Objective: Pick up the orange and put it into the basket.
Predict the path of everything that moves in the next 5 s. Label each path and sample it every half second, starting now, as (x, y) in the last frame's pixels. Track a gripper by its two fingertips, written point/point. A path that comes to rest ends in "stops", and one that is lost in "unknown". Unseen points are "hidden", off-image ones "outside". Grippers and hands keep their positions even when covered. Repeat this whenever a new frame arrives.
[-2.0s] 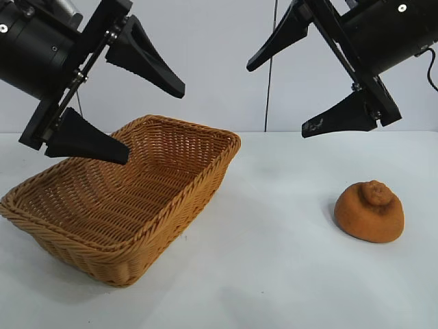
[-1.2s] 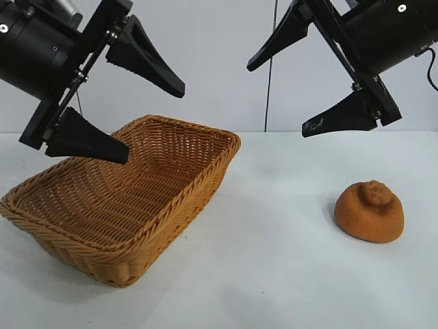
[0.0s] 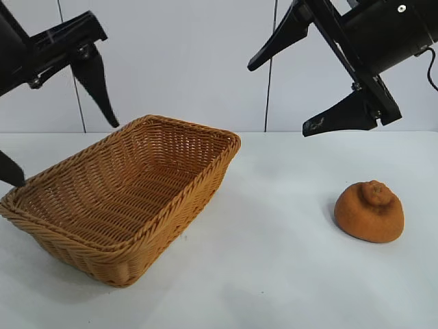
brown wicker basket: (123, 198) (123, 198) (123, 198) (123, 198) (125, 197) (140, 188) (142, 147) (160, 153) (179, 164) (183, 163) (182, 195)
robot's left gripper: (35, 172)/(98, 135) outside/(61, 156) outside/(60, 213) (24, 266)/(79, 225) (55, 284)/(93, 252) (67, 253)/(73, 248) (49, 190)/(55, 186) (60, 178)/(67, 176) (78, 180)/(84, 178) (87, 175)/(93, 174) (89, 202)/(95, 201)

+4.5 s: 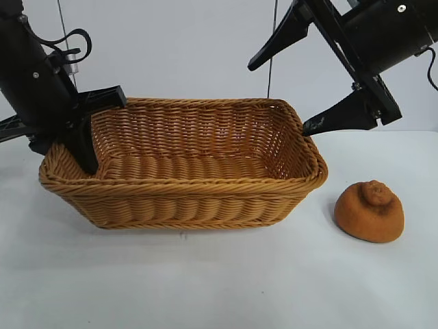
brown wicker basket: (183, 162) (182, 196) (187, 208) stops
robot's left gripper: (87, 176)/(93, 174) (89, 204)/(95, 203) (88, 226)/(107, 222) (82, 171)/(127, 160) outside/(44, 121) outside/(12, 119) outside outside stops

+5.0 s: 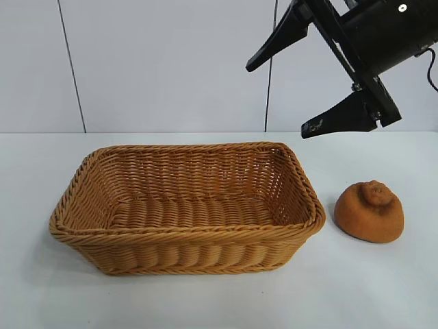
soft orange with knobby top: (369, 212) (369, 212) (369, 212) (369, 212) (369, 212) (371, 207) (371, 129) (288, 99) (195, 149) (188, 201) (193, 210)
robot's right gripper: (260, 88)/(294, 129) (270, 101)/(308, 137) (362, 130)/(414, 142) (364, 174)/(413, 186) (353, 223)/(397, 234) (376, 226)/(381, 227) (375, 137)/(381, 138) (285, 111)/(291, 112) (192, 163)/(198, 164) (188, 214)/(194, 214) (185, 205)/(224, 202)

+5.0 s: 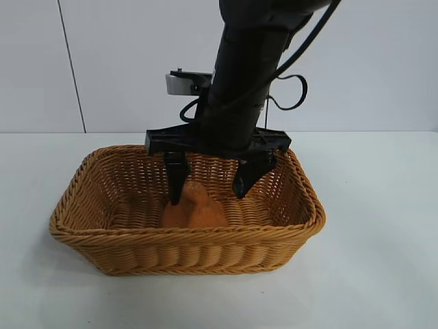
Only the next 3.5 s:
robot's right gripper: (187, 202)/(227, 198) (196, 125)/(236, 120) (264, 107)/(301, 102) (383, 97)/(421, 96) (409, 128)/outside outside outside outside

